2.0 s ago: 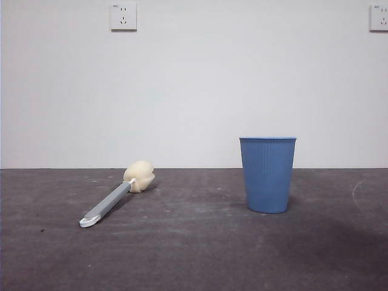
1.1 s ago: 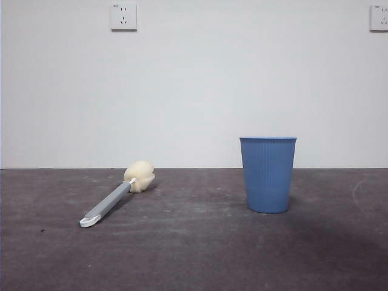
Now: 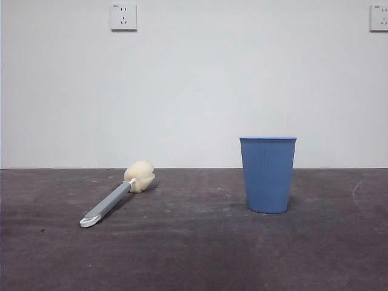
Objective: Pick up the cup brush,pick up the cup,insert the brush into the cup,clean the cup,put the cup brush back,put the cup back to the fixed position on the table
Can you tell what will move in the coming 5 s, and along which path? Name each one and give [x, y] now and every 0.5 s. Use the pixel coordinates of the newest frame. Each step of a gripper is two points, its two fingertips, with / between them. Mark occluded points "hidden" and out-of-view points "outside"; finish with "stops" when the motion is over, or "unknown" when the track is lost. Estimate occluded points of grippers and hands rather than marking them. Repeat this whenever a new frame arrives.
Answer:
cup brush with grey handle and cream sponge head: [120, 193] [120, 193] [120, 193] [120, 193] [120, 193] [120, 193] [136, 190] [130, 150] [101, 43] [71, 4] [73, 5]
left gripper: outside outside outside [48, 88]/[97, 64] [69, 190]/[127, 192] [73, 215]/[127, 222] [92, 212]/[108, 217] [82, 168]/[98, 174] [44, 57]/[61, 62] [9, 18]/[23, 22] [8, 18]/[22, 23]
right gripper: outside outside outside outside outside outside outside outside [324, 57]/[372, 105] [291, 148]/[340, 171] [259, 179]/[306, 192]

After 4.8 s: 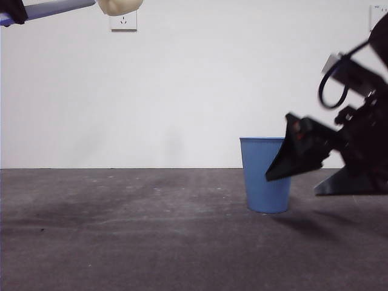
cup brush with grey handle and cream sponge head: [73, 5] [73, 5] [74, 5] [75, 8] [79, 39] [97, 70] [131, 101] [150, 128] [156, 133] [112, 109] [155, 129]
blue ribbed plastic cup: [267, 174] [267, 174] [268, 174] [269, 169] [286, 151] [302, 140] [300, 137] [274, 127] [256, 125] stops
left gripper: [8, 18]/[22, 23] [8, 18]/[22, 23] [8, 18]/[22, 23] [5, 21]/[18, 26] outside outside [7, 106]/[11, 110] [31, 135]/[38, 139] [55, 152]/[63, 156] outside [32, 133]/[40, 136]
right gripper: [267, 178]/[315, 192] [251, 181]/[295, 192] [242, 185]/[277, 192] [244, 186]/[276, 193] [278, 178]/[305, 170] [313, 174]/[326, 152] [324, 171]/[317, 143] [303, 163]/[288, 132] [289, 161]/[270, 130] stops

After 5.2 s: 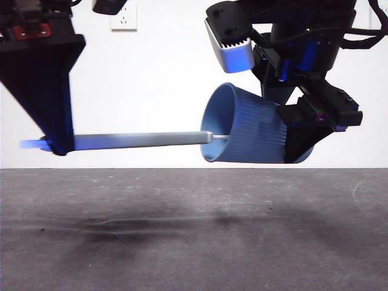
cup brush with grey handle and cream sponge head: [169, 138] [117, 118] [56, 71] [83, 52] [139, 154] [138, 189] [141, 193] stops
blue ribbed plastic cup: [255, 126] [252, 124] [249, 120] [248, 11] hidden hidden hidden hidden [266, 63] [257, 145] [262, 172]
left gripper: [55, 150]/[62, 155] outside outside [7, 59]/[19, 64] [99, 170]/[115, 178] [104, 212]/[120, 218] [106, 216]/[122, 222] [93, 196]/[136, 196] [79, 58]/[119, 49] outside outside
right gripper: [287, 162]/[270, 132] [281, 162]/[267, 130] [270, 161]/[276, 134] [222, 18]/[279, 28] outside outside outside outside [245, 95]/[289, 92] [239, 169]/[278, 165] [241, 196]/[282, 192]

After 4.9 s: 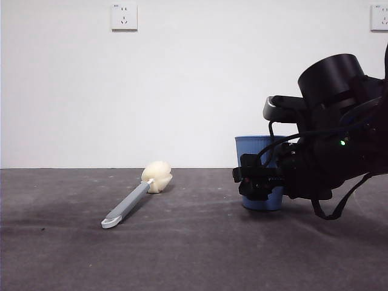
right gripper: [242, 194]/[281, 190] [236, 204]/[286, 200] [247, 209]/[307, 209] [302, 98]/[360, 102] outside outside outside outside outside outside outside

